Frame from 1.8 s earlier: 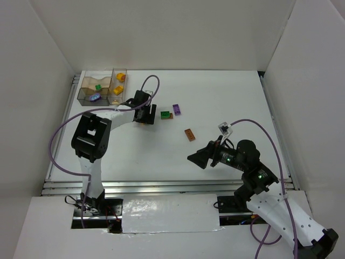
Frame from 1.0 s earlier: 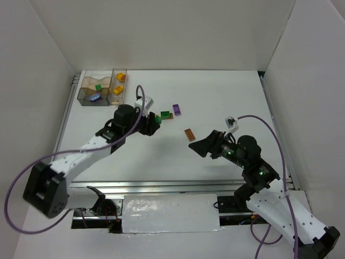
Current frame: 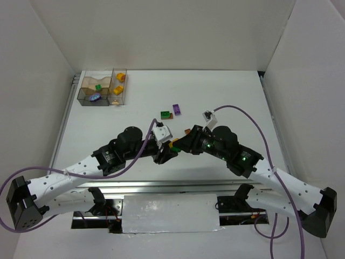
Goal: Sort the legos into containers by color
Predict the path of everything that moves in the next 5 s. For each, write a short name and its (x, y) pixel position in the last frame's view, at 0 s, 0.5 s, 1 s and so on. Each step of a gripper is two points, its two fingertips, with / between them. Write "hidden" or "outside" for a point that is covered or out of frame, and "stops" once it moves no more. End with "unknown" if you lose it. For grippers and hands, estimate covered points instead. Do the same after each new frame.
yellow lego brick: (174, 144) (178, 144) (183, 160) (183, 162) (184, 159) (183, 158) (182, 156) (179, 153) (172, 138) (158, 111) hidden
green lego brick: (176, 148) (181, 150) (186, 166) (186, 168) (187, 163) (186, 162) (185, 160) (185, 161) (185, 161) (187, 162) (189, 167)
robot's left gripper: (174, 144)/(178, 154) (172, 138)/(181, 155) (173, 143)/(177, 161) (183, 158)/(182, 174) (183, 162)/(183, 169) (182, 161)/(181, 169) (183, 159)/(182, 166) (181, 159)/(181, 166) (178, 152)/(178, 159) (139, 103)/(145, 102) (111, 81)/(117, 80)
robot's right gripper: (174, 143)/(178, 144) (176, 144)/(180, 142) (185, 163)/(184, 155) (185, 166)/(183, 158) (185, 169)/(183, 149) (184, 170)/(181, 153) (184, 164)/(183, 156) (184, 165)/(183, 158) (185, 166)/(184, 159) (186, 166)/(186, 158) (189, 172)/(189, 165)

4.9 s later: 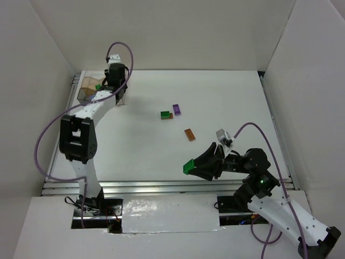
green lego brick: (189, 167) (188, 168) (188, 168) (185, 160) (186, 161) (187, 162) (186, 160) (186, 159) (179, 141) (127, 81) hidden
robot's left gripper: (113, 83)/(120, 82) (111, 82)/(117, 82) (106, 88)/(121, 86) (122, 79)/(136, 73) (175, 140)/(177, 152) (184, 162)/(184, 175) (186, 162)/(186, 168) (186, 162)/(186, 168) (180, 149)/(183, 155) (129, 87)/(136, 85) (95, 72)/(99, 67)
robot's right gripper: (188, 171)/(188, 164) (189, 174)/(189, 167) (187, 174)/(187, 167) (183, 160)/(185, 155) (186, 166)/(186, 159) (186, 166)/(185, 159) (185, 165)/(184, 158) (186, 170)/(184, 153) (190, 149)/(197, 139) (197, 139)/(208, 137) (192, 146)/(202, 143)

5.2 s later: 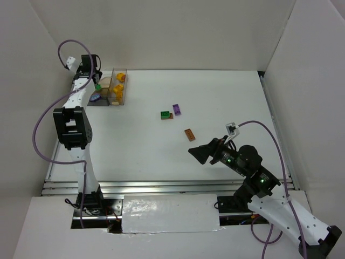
green lego brick: (165, 114) (165, 114) (165, 114) (165, 114) (165, 114) (165, 114) (165, 114) (164, 114) hidden (168, 140) (162, 145)
brown lego plate: (167, 116) (167, 116) (167, 116) (167, 116) (167, 116) (167, 116) (167, 116) (168, 116) (174, 123) (172, 140) (167, 142)
robot's left gripper: (93, 81)/(96, 75) (96, 88)/(98, 83) (96, 89)/(99, 79) (109, 69)/(121, 58) (156, 104)/(173, 104) (156, 110)/(171, 110) (157, 115)/(169, 115) (156, 120)/(166, 120) (172, 124)/(178, 124) (168, 142)/(171, 138) (162, 147)/(165, 140)
robot's right gripper: (189, 149)/(199, 146) (185, 151)/(196, 149) (185, 152)/(196, 150) (187, 149)/(199, 148) (195, 148)/(208, 149) (195, 151)/(207, 151) (195, 152)/(207, 151) (195, 151)/(207, 151) (185, 152)/(195, 146) (184, 151)/(192, 136) (171, 154)/(178, 137)

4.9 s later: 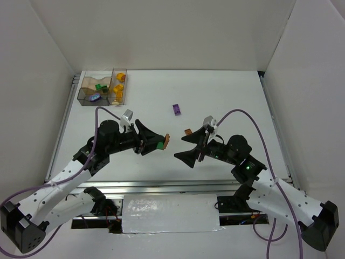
green lego brick: (161, 144) (164, 148) (166, 147) (168, 145) (171, 145) (158, 128) hidden hidden hidden hidden hidden
brown lego plate: (166, 141) (170, 145) (172, 143) (174, 142) (179, 143) (185, 145) (189, 146) (191, 148) (190, 148) (189, 148) (187, 149)
robot's left gripper: (161, 145)/(165, 138) (165, 150)/(169, 143) (166, 148)/(170, 141) (168, 147)/(172, 140) (171, 148)/(175, 141) (167, 138)/(171, 133) (115, 94)/(123, 87) (92, 77)/(99, 72) (85, 73)/(93, 70) (80, 81)/(88, 77) (78, 83)/(92, 76)
robot's right gripper: (174, 154)/(182, 138) (165, 151)/(170, 137) (165, 150)/(169, 138) (165, 149)/(168, 142) (171, 151)/(173, 143) (177, 152)/(179, 144) (181, 151)/(184, 145) (183, 154)/(185, 147) (182, 155)/(184, 148) stops

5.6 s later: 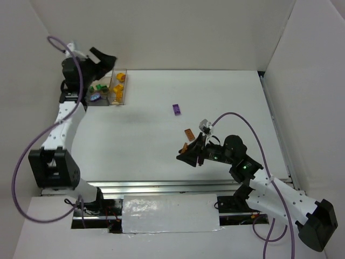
brown lego plate: (184, 149) (183, 158) (184, 160) (185, 159) (185, 158) (185, 158) (184, 157) (161, 118) hidden hidden hidden
robot's left gripper: (104, 67)/(116, 58) (169, 130)/(173, 139) (182, 155)/(187, 167) (183, 151)/(189, 160) (187, 154)/(189, 162) (186, 154)/(188, 160) (187, 150)/(189, 156) (171, 123)/(177, 127) (98, 65)/(105, 61) (91, 56)/(97, 53) (93, 63)/(99, 61)
robot's right gripper: (177, 156)/(179, 151) (178, 168)/(177, 162) (179, 172)/(177, 166) (178, 172)/(177, 166) (178, 169)/(178, 163) (178, 169)/(177, 163) (182, 177)/(178, 159) (179, 172)/(180, 157) (179, 172)/(183, 159) (178, 171)/(183, 161) (177, 168)/(184, 160)

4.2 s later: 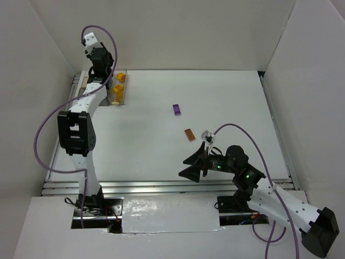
brown lego plate: (190, 135) (190, 135) (190, 135) (190, 135) (190, 135) (190, 135) (190, 135) (190, 135) (177, 137) hidden (96, 77)
robot's left gripper: (97, 55)/(104, 52) (92, 58)/(97, 55) (95, 67)/(100, 64) (93, 72)/(105, 65) (95, 38)/(111, 28) (172, 114)/(190, 111) (181, 128)/(197, 123) (181, 136)/(194, 132) (178, 137)/(184, 136) (116, 86)/(121, 82) (92, 74)/(95, 70)
robot's right gripper: (179, 173)/(183, 162) (177, 170)/(183, 161) (178, 168)/(185, 159) (178, 168)/(185, 160) (184, 155)/(195, 152) (221, 138)/(232, 144) (224, 142)/(237, 149) (223, 144)/(236, 150) (224, 145)/(237, 150) (216, 147)/(228, 151) (201, 146)/(215, 150)

